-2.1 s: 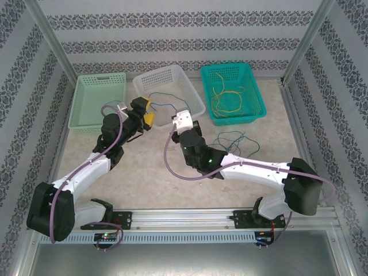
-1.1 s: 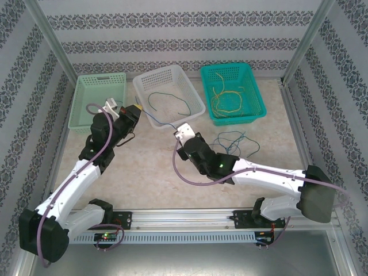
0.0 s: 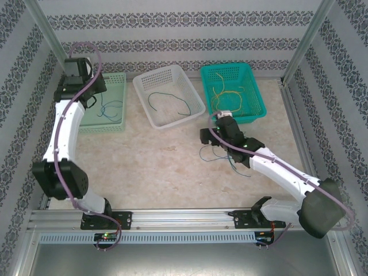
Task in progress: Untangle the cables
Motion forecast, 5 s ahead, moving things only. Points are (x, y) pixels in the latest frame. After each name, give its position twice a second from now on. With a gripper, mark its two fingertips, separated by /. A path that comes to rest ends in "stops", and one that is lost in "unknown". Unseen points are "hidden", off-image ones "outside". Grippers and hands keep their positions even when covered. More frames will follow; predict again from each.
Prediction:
robot's left gripper: (98, 82)/(98, 82) (96, 99)/(108, 97) (86, 97)/(107, 91) (92, 105)/(112, 98) (89, 99)/(108, 93) (98, 114)/(114, 107) (100, 111)/(114, 101) (112, 111)/(130, 104) (166, 134)/(181, 140) (189, 142)/(200, 148) (198, 146)/(202, 148)
robot's right gripper: (204, 132)/(225, 130) (222, 150)/(236, 151) (227, 155)/(235, 156) (228, 156)/(232, 157) (225, 157)/(233, 158) (224, 157)/(233, 157) (225, 156)/(231, 157) (224, 157)/(230, 158) (226, 145)/(237, 148) (228, 142)/(242, 149) (229, 140)/(244, 148)

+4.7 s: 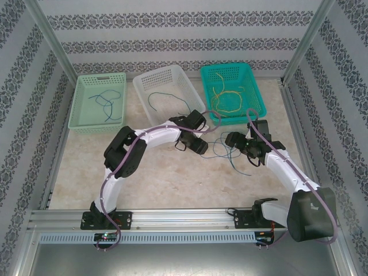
blue cable: (219, 148) (214, 147) (210, 147) (198, 136) (188, 126) (186, 126) (182, 127) (174, 128) (168, 125) (163, 121) (157, 117)
blue cable: (234, 151) (232, 150) (231, 148) (222, 146) (213, 143) (210, 143) (206, 145) (200, 147) (197, 149) (196, 150) (194, 152)
green cable: (243, 147) (241, 147) (240, 147) (232, 147) (224, 147) (222, 147) (221, 147) (219, 148) (218, 149) (216, 149) (215, 150)
robot's left gripper: (194, 144)/(203, 150) (200, 147)/(200, 147) (191, 137)/(191, 137) (178, 124)/(178, 124) (168, 104)/(168, 104) (169, 109)/(169, 109) (162, 108)/(162, 108) (154, 105)/(154, 105) (141, 103)/(141, 103) (127, 93)/(127, 93) (140, 100)/(140, 100)
robot's right gripper: (229, 140)/(243, 148) (229, 140)/(244, 148) (222, 141)/(236, 146) (218, 140)/(231, 146) (216, 141)/(229, 146) (203, 141)/(215, 144) (198, 149)/(205, 149) (199, 160)/(209, 161) (200, 162)/(208, 161) (198, 161)/(208, 161) (193, 144)/(208, 144)

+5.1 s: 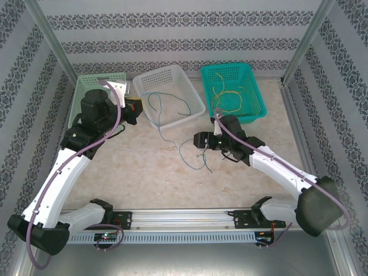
blue cable: (156, 116) (135, 110) (113, 103) (97, 95) (89, 84) (88, 73) (87, 68) (88, 88) (97, 98) (101, 104) (99, 105)
robot's left gripper: (142, 101)/(142, 101) (110, 75)/(110, 75) (77, 77)/(77, 77) (54, 73)/(54, 73) (74, 72)/(74, 72) (79, 79)/(79, 79) (61, 51)/(61, 51) (64, 66)/(64, 66) (77, 81)/(77, 81) (89, 106)/(106, 99) (79, 97)/(99, 90)
robot's right gripper: (195, 139)/(209, 140) (201, 136)/(214, 139) (206, 139)/(219, 142) (207, 140)/(221, 144) (208, 141)/(221, 145) (209, 140)/(223, 144) (209, 140)/(223, 144) (208, 141)/(222, 145) (209, 140)/(223, 144) (208, 150)/(221, 151) (201, 158)/(213, 155)

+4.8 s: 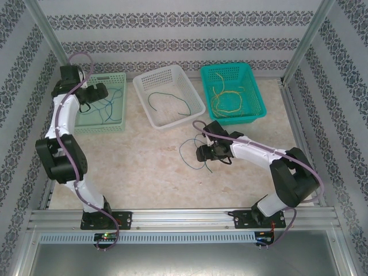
blue cable: (194, 152) (194, 152) (190, 149) (189, 146) (185, 144) stops
green cable: (214, 150) (214, 150) (210, 145) (201, 145) (199, 140) (197, 137) (194, 143) stops
robot's left gripper: (84, 100)/(103, 93) (89, 102)/(109, 95) (94, 109)/(114, 102) (119, 115)/(138, 111) (155, 124)/(169, 131) (176, 140)/(185, 148) (183, 143)/(183, 143) stops
robot's right gripper: (201, 156)/(213, 154) (200, 159)/(210, 155) (203, 152)/(203, 152) (198, 148)/(198, 148) (198, 138)/(199, 138) (197, 131)/(197, 131) (198, 129)/(201, 132) (202, 141)/(212, 147) (203, 139)/(211, 144) (201, 137)/(204, 139) (195, 142)/(198, 144)

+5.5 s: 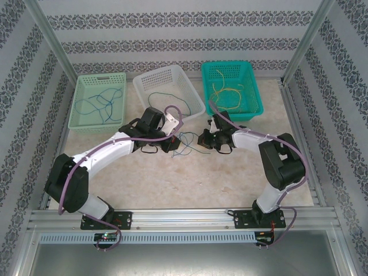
blue cable: (183, 144) (185, 137) (183, 144) (179, 153) (176, 163) stops
green cable: (194, 142) (205, 130) (214, 121) (216, 120) (218, 119) (212, 115) (205, 111) (198, 106) (193, 102) (188, 99) (185, 104)
robot's left gripper: (181, 144)/(181, 144) (173, 147)/(173, 147) (168, 152)/(168, 152) (159, 151)/(159, 151) (153, 134)/(170, 144) (140, 128)/(161, 134) (152, 112)/(167, 111) (169, 111)/(178, 108) (179, 113)/(188, 111) (185, 115)/(188, 114) (176, 117)/(176, 117)
robot's right gripper: (198, 143)/(199, 143) (217, 127)/(217, 127) (244, 124)/(244, 124) (260, 121)/(260, 121) (237, 114)/(237, 114) (228, 105)/(228, 105) (221, 104)/(222, 104) (212, 100)/(213, 100) (206, 96)/(207, 96) (204, 92)/(204, 92) (206, 96)/(206, 96)

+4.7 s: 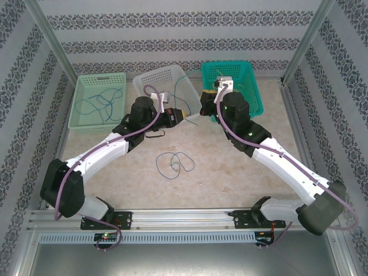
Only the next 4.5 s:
green cable: (186, 97) (184, 108) (182, 118) (170, 119) (152, 102) (155, 96) (163, 103) stops
robot's left gripper: (185, 114)/(185, 114) (167, 121)/(167, 121) (145, 119)/(145, 119) (137, 120)/(137, 120) (150, 100)/(150, 100) (148, 101)/(148, 101) (146, 105)/(161, 98) (147, 97)/(166, 96) (144, 148)/(160, 151) (144, 158)/(158, 159)
robot's right gripper: (204, 92)/(204, 92) (212, 102)/(212, 102) (206, 133)/(206, 133) (208, 140)/(209, 139) (222, 111)/(243, 107) (225, 116)/(245, 116) (226, 116)/(246, 116) (220, 120)/(235, 120) (198, 133)/(210, 132) (192, 157)/(202, 156)

